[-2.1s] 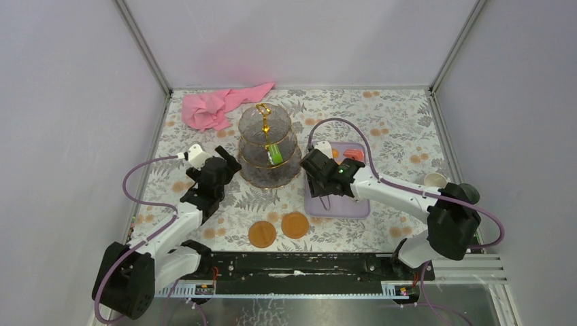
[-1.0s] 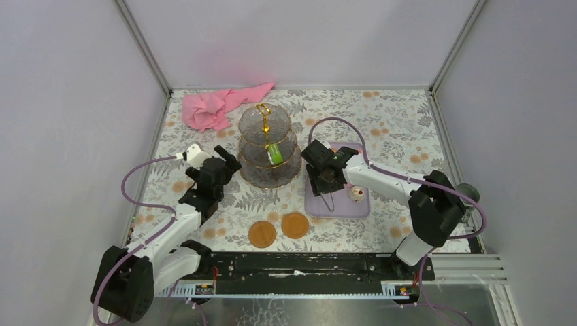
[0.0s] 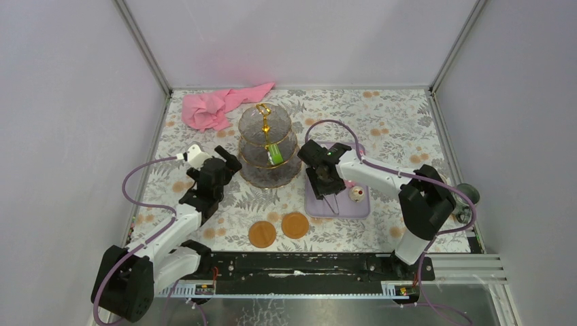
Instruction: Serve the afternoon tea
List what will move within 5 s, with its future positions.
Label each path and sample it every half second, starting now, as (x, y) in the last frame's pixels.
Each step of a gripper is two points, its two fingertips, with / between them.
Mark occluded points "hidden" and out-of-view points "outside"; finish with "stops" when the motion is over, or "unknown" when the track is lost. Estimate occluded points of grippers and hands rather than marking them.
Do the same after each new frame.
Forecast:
robot's left gripper: (216, 170)/(234, 156) (216, 170)/(234, 156) (216, 170)/(234, 156) (216, 170)/(234, 156) (216, 170)/(234, 156) (216, 171)/(234, 157) (217, 171)/(235, 157) (218, 171)/(237, 157) (221, 169)/(241, 157) (259, 173)/(284, 169) (291, 174)/(317, 172)
robot's right gripper: (323, 198)/(335, 193) (325, 201)/(336, 196) (331, 197)/(333, 197) (329, 196)/(337, 192) (327, 202)/(341, 196) (325, 200)/(342, 194) (327, 199)/(344, 194) (329, 198)/(340, 194) (335, 196)/(335, 196) (335, 192)/(335, 192) (336, 197)/(336, 197)

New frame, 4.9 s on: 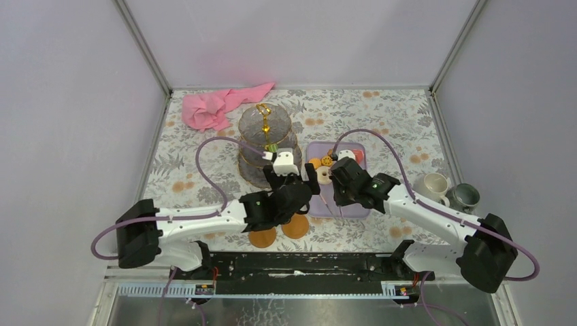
robot's left gripper: (288, 173)/(314, 172) (299, 179)/(325, 176) (304, 184)/(318, 182) (313, 182)/(313, 182) (305, 185)/(305, 185) (300, 187)/(300, 187) (303, 187)/(314, 185) (292, 178)/(313, 175) (283, 178)/(304, 174) (280, 179)/(302, 175) (279, 181)/(300, 177)
robot's right gripper: (336, 198)/(336, 197) (337, 196)/(338, 196) (337, 196)/(338, 195) (336, 197)/(336, 197) (335, 196)/(336, 196) (339, 192)/(340, 192) (343, 197)/(343, 197) (340, 201)/(341, 200) (331, 194)/(341, 191) (330, 202)/(354, 196) (326, 208)/(349, 202)

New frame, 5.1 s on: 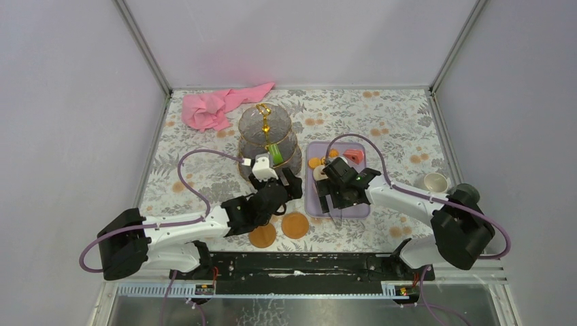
pink-tipped metal tongs: (332, 203) (332, 203) (332, 201) (330, 196) (327, 192) (327, 191) (326, 190) (323, 188) (324, 189) (330, 192) (330, 193)
robot's left gripper: (278, 182)/(300, 178) (277, 184)/(298, 180) (276, 183)/(297, 179) (275, 183)/(296, 179) (273, 184)/(295, 179) (273, 184)/(294, 179) (273, 183)/(294, 179) (272, 185)/(293, 180) (272, 184)/(292, 178) (269, 181)/(289, 176) (262, 178)/(283, 173)
robot's right gripper: (325, 209)/(348, 203) (326, 209)/(347, 202) (326, 207)/(344, 200) (323, 202)/(339, 195) (322, 195)/(334, 190) (319, 196)/(336, 188) (318, 195)/(335, 188) (315, 192)/(333, 187) (317, 190)/(330, 187) (327, 197)/(339, 194) (329, 199)/(342, 196)

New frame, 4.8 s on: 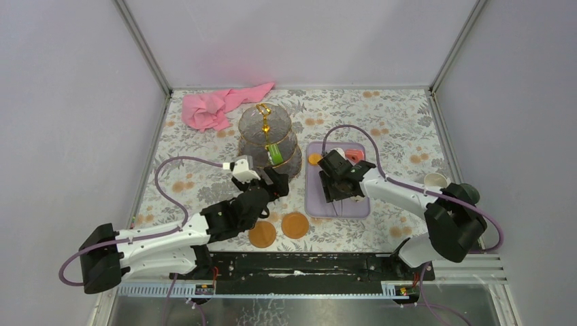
pink-tipped metal tongs: (334, 193) (321, 192) (308, 190) (297, 187) (298, 187) (306, 187) (303, 178) (296, 167) (292, 160) (290, 157) (288, 155)
robot's left gripper: (264, 179)/(286, 174) (258, 175)/(279, 169) (252, 172)/(273, 166) (247, 170)/(269, 163) (247, 170)/(268, 162) (246, 169)/(267, 161) (246, 167)/(268, 160) stops
robot's right gripper: (330, 198)/(342, 194) (319, 197)/(331, 192) (303, 194)/(315, 189) (294, 193)/(305, 187) (294, 195)/(306, 189) (303, 192)/(315, 186) (296, 177)/(309, 171) (295, 168)/(307, 162) (290, 163)/(302, 157) (288, 159)/(300, 153) (288, 158)/(302, 150)

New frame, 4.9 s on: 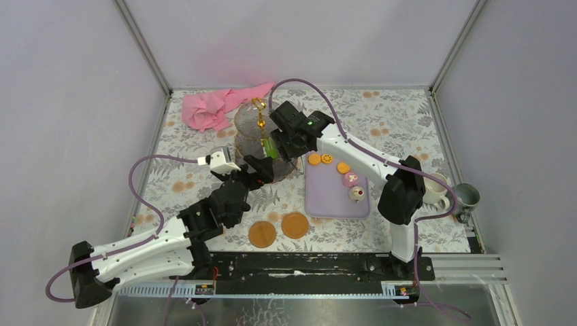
pink-tipped metal tongs: (288, 156) (288, 154) (289, 154) (290, 158) (291, 160) (292, 161) (294, 162) (295, 162) (297, 163) (300, 164) (304, 165)
robot's right gripper: (288, 158)/(301, 151) (288, 157)/(303, 149) (287, 156)/(302, 148) (294, 165)/(310, 156) (299, 177)/(314, 170) (297, 174)/(310, 172) (300, 162)/(313, 162) (306, 158)/(317, 159) (309, 160)/(315, 161) stops

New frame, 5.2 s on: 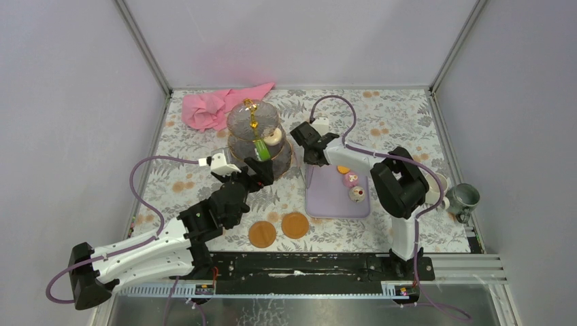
pink-tipped metal tongs: (306, 166) (312, 168) (327, 187) (330, 193) (333, 198) stops
robot's left gripper: (248, 166)/(270, 160) (247, 162)/(270, 156) (248, 161)/(271, 154) (247, 160)/(270, 155) (246, 159)/(270, 155) (244, 150)/(262, 151) (247, 134)/(268, 138) (235, 142)/(259, 139) (231, 156)/(257, 149) (224, 158)/(249, 149) (225, 158)/(249, 149)
robot's right gripper: (316, 159)/(316, 159) (322, 159)/(322, 159) (337, 175)/(337, 175) (340, 189)/(340, 189) (335, 188)/(342, 188) (326, 161)/(351, 161) (322, 143)/(347, 140) (321, 164)/(341, 160) (326, 187)/(349, 184) (326, 200)/(349, 196) (326, 205)/(348, 201)

